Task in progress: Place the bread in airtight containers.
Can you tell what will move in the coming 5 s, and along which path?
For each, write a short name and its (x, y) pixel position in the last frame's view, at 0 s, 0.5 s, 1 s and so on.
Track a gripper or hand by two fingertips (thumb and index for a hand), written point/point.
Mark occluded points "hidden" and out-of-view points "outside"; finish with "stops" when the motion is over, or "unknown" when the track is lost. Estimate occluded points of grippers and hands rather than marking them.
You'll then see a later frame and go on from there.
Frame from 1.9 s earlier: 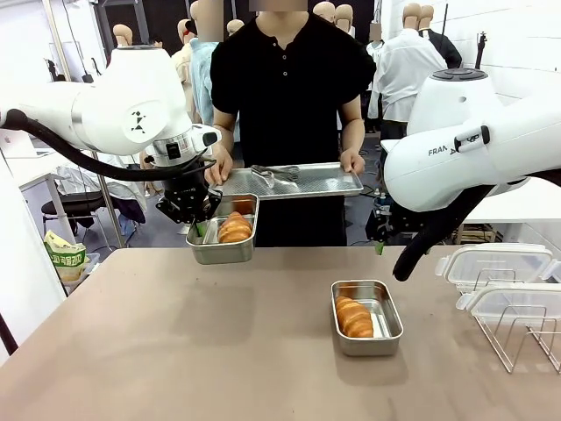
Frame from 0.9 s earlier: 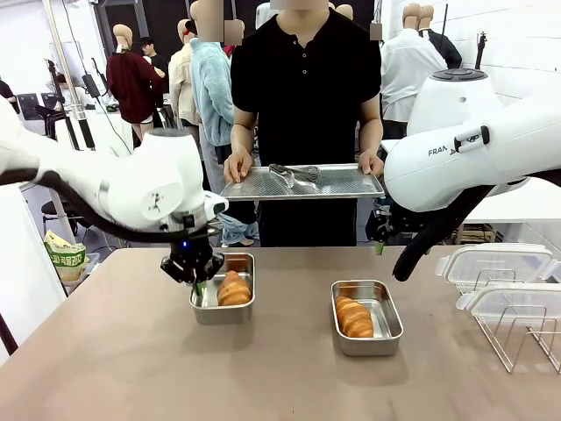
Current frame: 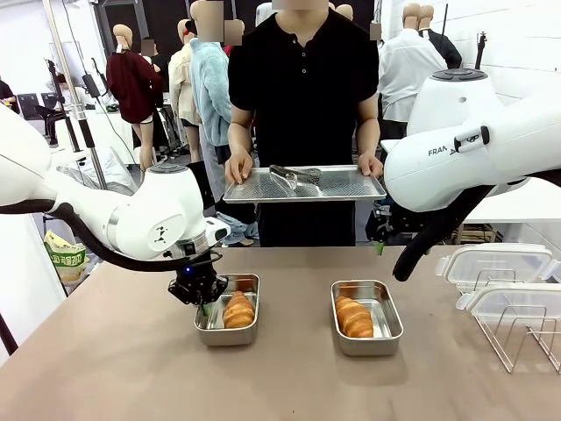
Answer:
flat metal tray: (305, 184) (307, 182) (306, 182) (306, 182) (306, 182) (308, 182) (316, 180) (372, 171) hidden hidden (460, 182)
metal tongs: (295, 176) (296, 175) (295, 175) (295, 175) (295, 175) (297, 175) (305, 173) (353, 165) hidden hidden hidden
hand on the left: (245, 177)/(240, 184) (247, 176)/(242, 183) (246, 176)/(241, 183) (246, 176)/(240, 182) (246, 175)/(241, 182) (248, 175)/(243, 182) (252, 174)/(250, 181) (316, 175)/(318, 186) outside outside outside
hand on the right: (366, 174)/(376, 177) (367, 173)/(378, 176) (366, 173)/(377, 176) (366, 173)/(376, 176) (366, 173)/(376, 175) (367, 172)/(378, 175) (371, 170)/(380, 173) (391, 150)/(401, 153) (399, 142)/(407, 148) (404, 138)/(411, 145) outside
robot's left gripper: (207, 314)/(206, 314) (214, 313)/(199, 314) (219, 310)/(187, 313) (221, 307)/(183, 312) (221, 308)/(183, 312) (221, 308)/(183, 312) (221, 307)/(183, 311) (232, 284)/(195, 283) (233, 259)/(197, 254) (216, 264)/(182, 255) (215, 263)/(181, 253)

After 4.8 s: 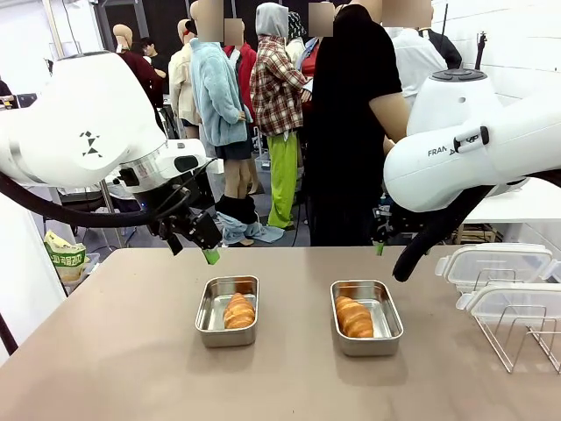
hand on the left: outside outside outside (300, 242)/(294, 248) (273, 243)/(266, 249) (246, 244)/(238, 250) (250, 244)/(242, 250) (262, 244)/(254, 250) stops
hand on the right: outside outside outside (372, 197)/(376, 203) (366, 210)/(370, 216) (361, 224)/(364, 229) (363, 238)/(368, 245) (368, 240)/(373, 246) stops
robot's right gripper: (423, 253)/(379, 252) (423, 253)/(379, 252) (424, 243)/(381, 244) (448, 236)/(428, 256) (465, 225)/(487, 254) (473, 231)/(502, 261) (473, 232)/(501, 261) (476, 231)/(505, 261) (497, 233)/(529, 264) (513, 240)/(548, 274) (512, 254)/(550, 287)

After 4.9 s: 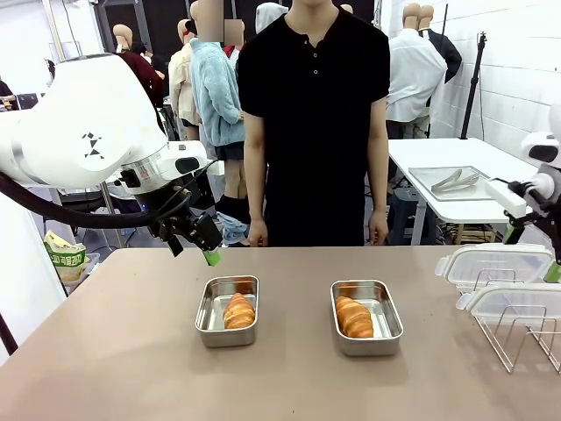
clear plastic lid: (522, 303) (522, 303) (522, 303) (522, 303) (522, 303) (525, 302) (524, 300) (527, 280) (530, 254) (533, 229) (461, 175)
robot's right gripper: (511, 247)/(547, 282) (516, 269)/(556, 301) (515, 277)/(552, 307) (506, 282)/(541, 311) (507, 287)/(537, 312) (517, 297)/(528, 307) (519, 295)/(521, 297) (521, 283)/(523, 286) (540, 257)/(543, 259) (538, 221)/(542, 223) (469, 165)/(473, 168)

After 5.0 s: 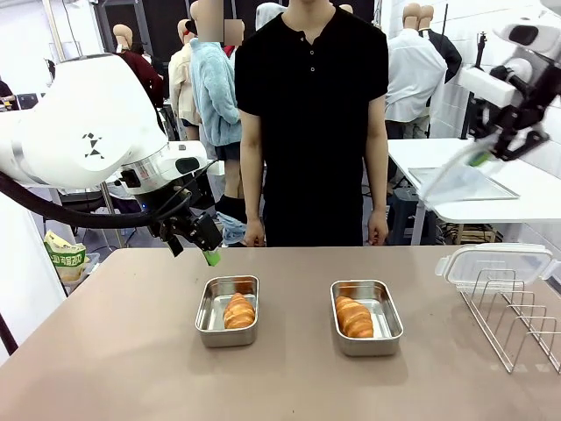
clear plastic lid: (461, 175) (397, 160) (371, 155) (369, 155) stops
hand on the left: (263, 244)/(254, 249) (264, 244)/(255, 250) (267, 244)/(258, 250) (271, 243)/(262, 249) (281, 234)/(276, 240) (321, 188)/(330, 197) (337, 170)/(352, 180) (337, 170)/(352, 180) (335, 170)/(350, 180) (332, 171)/(347, 181) (329, 172)/(345, 182)
hand on the right: (371, 240)/(376, 246) (371, 240)/(376, 246) (372, 238)/(377, 245) (374, 236)/(378, 243) (375, 223)/(379, 233) (375, 169)/(378, 188) (375, 147)/(377, 170) (376, 147)/(377, 170) (376, 147)/(375, 170) (375, 145)/(373, 169) (375, 145)/(370, 169)
robot's right gripper: (469, 165)/(473, 168) (396, 142)/(398, 144) (374, 149)/(376, 152) (374, 150)/(376, 153) (374, 151)/(376, 153) (374, 151)/(376, 153) (374, 151)/(376, 153) (374, 151)/(376, 153) (374, 151)/(376, 153) (365, 143)/(381, 159) (364, 136)/(392, 163)

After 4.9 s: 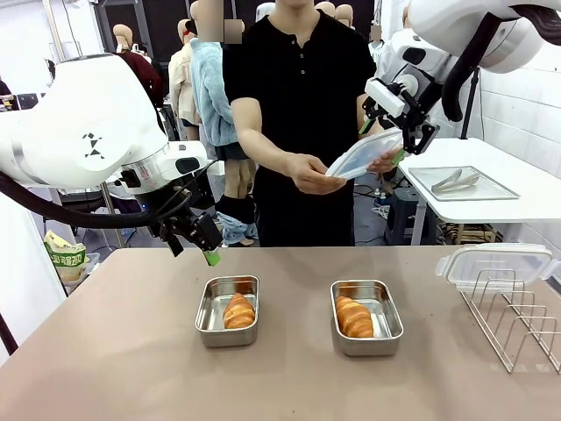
clear plastic lid: (365, 154) (364, 156) (362, 158) (353, 170) (348, 218) (364, 290) (365, 304) (367, 309) stops
hand on the left: (330, 172)/(345, 182) (327, 175)/(343, 184) (325, 178)/(341, 187) (317, 186)/(330, 195) (319, 223)/(315, 235) (340, 287)/(324, 306) (342, 304)/(325, 320) (342, 310)/(328, 320) (341, 308)/(330, 325) (338, 290)/(328, 305) (310, 253)/(301, 263)
hand on the right: (375, 145)/(370, 168) (375, 146)/(368, 170) (374, 148)/(367, 171) (368, 154)/(363, 179) (370, 199)/(376, 220) (389, 283)/(410, 291) (390, 298)/(419, 308) (388, 301)/(405, 312) (375, 289)/(399, 305) (359, 274)/(376, 284) (348, 245)/(356, 252)
robot's right gripper: (364, 136)/(391, 162) (363, 139)/(392, 165) (365, 138)/(393, 164) (365, 138)/(394, 164) (365, 138)/(394, 164) (365, 138)/(394, 164) (419, 138)/(450, 163) (463, 179)/(491, 201) (524, 190)/(559, 207) (513, 188)/(548, 205) (514, 189)/(548, 205)

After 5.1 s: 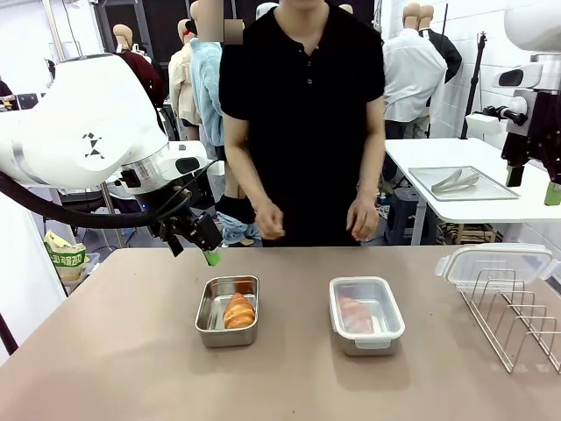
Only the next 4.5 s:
hand on the left: (283, 232)/(276, 236) (251, 241)/(244, 246) (258, 245)/(248, 250) (259, 245)/(250, 250) (254, 245)/(245, 250) stops
hand on the right: (348, 228)/(354, 237) (353, 236)/(358, 243) (362, 242)/(367, 248) (365, 244)/(371, 249) (357, 243)/(363, 248) (359, 243)/(365, 248) stops
robot's right gripper: (514, 189)/(548, 205) (513, 189)/(548, 205) (515, 185)/(549, 203) (505, 181)/(535, 203) (505, 207)/(530, 233) (498, 225)/(521, 250) (490, 233)/(512, 258) (486, 240)/(508, 265) (491, 249)/(510, 273) (485, 257)/(503, 280)

